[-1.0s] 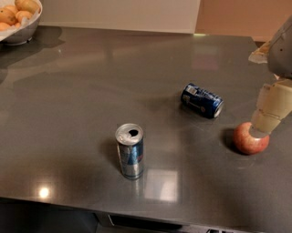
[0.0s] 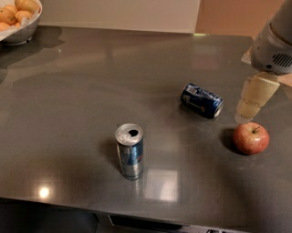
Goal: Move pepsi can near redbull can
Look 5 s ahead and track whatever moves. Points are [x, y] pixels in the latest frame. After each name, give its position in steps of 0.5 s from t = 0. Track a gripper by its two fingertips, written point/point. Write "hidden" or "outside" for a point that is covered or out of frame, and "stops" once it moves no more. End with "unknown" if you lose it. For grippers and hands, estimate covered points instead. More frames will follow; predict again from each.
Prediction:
blue Pepsi can: [202, 101] [202, 101] [202, 101] [202, 101] [202, 101] [201, 102] [200, 106] [191, 114] [182, 127] [180, 134] [178, 141]
robot gripper with beige fingers: [242, 120]/[244, 60] [226, 117]/[236, 65] [210, 117]/[227, 71] [202, 120]/[219, 80] [198, 121]/[215, 86] [203, 117]/[211, 98] [204, 119]/[211, 101] [199, 129]/[204, 109] [194, 144]/[196, 122] [194, 151]/[195, 128] [194, 158]/[193, 134]

